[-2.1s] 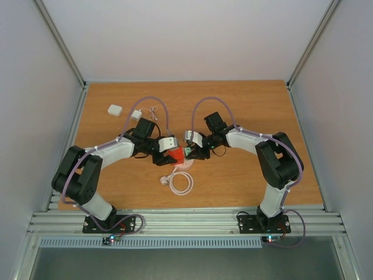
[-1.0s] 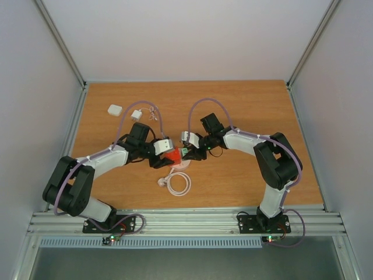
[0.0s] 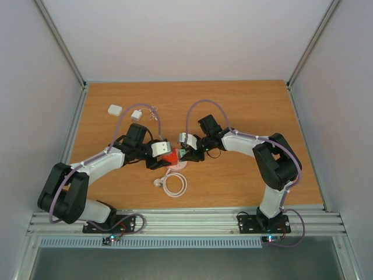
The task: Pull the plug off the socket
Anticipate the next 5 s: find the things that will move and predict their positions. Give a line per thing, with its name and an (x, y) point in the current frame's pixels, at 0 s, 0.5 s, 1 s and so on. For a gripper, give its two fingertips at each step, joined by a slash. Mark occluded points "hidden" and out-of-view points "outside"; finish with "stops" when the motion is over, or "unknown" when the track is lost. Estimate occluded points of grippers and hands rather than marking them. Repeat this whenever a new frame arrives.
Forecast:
red cube plug adapter: (170, 156) (170, 155) (168, 151) (147, 140) (117, 120) (102, 122) hidden hidden (105, 125) stops
robot's left gripper: (170, 150)/(171, 163) (169, 150)/(173, 161) (173, 146)/(174, 160) (146, 130)/(149, 143) (114, 113)/(119, 125) (100, 115)/(103, 126) (97, 114)/(98, 125) (104, 118)/(103, 129) (107, 118)/(106, 132) (116, 115)/(118, 132) (143, 109)/(141, 129)
robot's right gripper: (183, 159)/(181, 150) (183, 159)/(181, 150) (184, 158)/(182, 149) (184, 158)/(182, 149) (184, 157)/(182, 148) (184, 157)/(182, 148) (184, 157)/(182, 148) (186, 158)/(185, 148) (189, 160)/(188, 148) (189, 158)/(189, 145) (197, 153)/(199, 139)

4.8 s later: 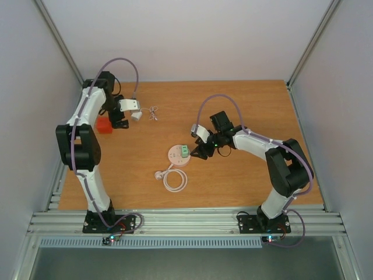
small green plug: (185, 151) (185, 151) (185, 151) (185, 151) (185, 151) (184, 149) (183, 143) (179, 142) stops
round pink socket with cord: (179, 156) (179, 156) (179, 156) (179, 156) (179, 156) (179, 155) (181, 152) (180, 150) stops
robot's left gripper: (126, 110)/(128, 128) (163, 121)/(154, 141) (183, 140)/(168, 151) (189, 148)/(175, 155) (189, 149)/(179, 154) (188, 147)/(183, 151) (183, 139)/(182, 145) (176, 139)/(179, 143) stops
robot's right gripper: (193, 156)/(194, 142) (200, 150)/(203, 137) (205, 148)/(209, 136) (205, 148)/(210, 136) (205, 147)/(210, 136) (205, 147)/(210, 136) (205, 147)/(210, 136) (201, 147)/(205, 140) (191, 154)/(194, 148) (188, 153)/(192, 148) (186, 151)/(191, 146)

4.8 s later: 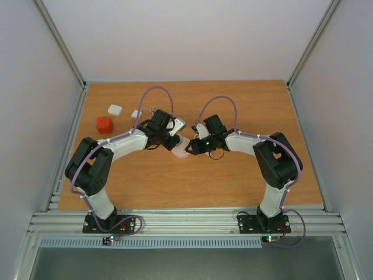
robot's right gripper: (186, 152)/(191, 147) (186, 149)/(191, 144) (186, 150)/(192, 145) (186, 149)/(188, 145) (184, 154)/(186, 150) (183, 153)/(185, 149) (181, 153)/(183, 149) (181, 152)/(184, 149) (186, 145)/(189, 142) (188, 147)/(190, 145) (185, 150)/(187, 148)

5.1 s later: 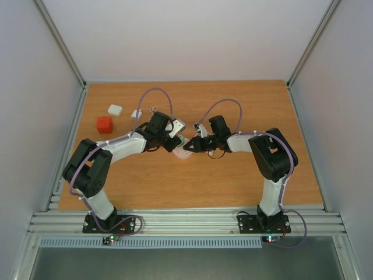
small green plug: (180, 140) (180, 140) (179, 140) (179, 140) (179, 140) (172, 133) (151, 124) (132, 122) (132, 127) (132, 129) (131, 130)
robot's left gripper: (178, 138)/(181, 142) (178, 138)/(181, 142) (177, 138)/(180, 142) (177, 138)/(180, 142) (176, 137)/(180, 141) (176, 132)/(180, 136) (147, 123)/(151, 125) (127, 120)/(131, 120) (129, 126)/(133, 126) (126, 127)/(133, 127) (120, 116)/(134, 119)
robot's right gripper: (185, 149)/(186, 147) (184, 149)/(186, 147) (184, 148)/(186, 147) (184, 148)/(185, 147) (183, 148)/(184, 147) (182, 148)/(184, 147) (183, 148)/(186, 146) (185, 146)/(189, 142) (190, 146)/(195, 139) (193, 143)/(198, 134) (194, 143)/(198, 133)

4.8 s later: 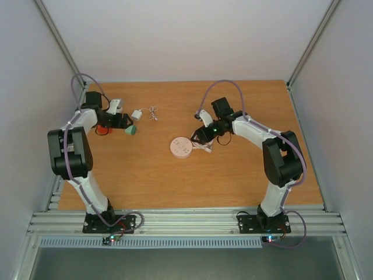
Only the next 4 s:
round pink socket with cord: (181, 148) (181, 148) (183, 145) (197, 136) (224, 129) (242, 127) stops
robot's left gripper: (121, 122)/(133, 123) (117, 107)/(134, 113) (116, 106)/(133, 112) (116, 106)/(133, 112) (114, 101)/(132, 107) (109, 105)/(127, 107) (103, 105)/(121, 106) (98, 108)/(118, 109) (94, 129)/(116, 130)
robot's right gripper: (193, 142)/(198, 132) (197, 149)/(198, 138) (199, 148)/(199, 141) (213, 141)/(214, 137) (238, 140)/(241, 136) (252, 140)/(258, 137) (249, 122)/(265, 116) (245, 116)/(262, 108) (241, 136)/(256, 127)

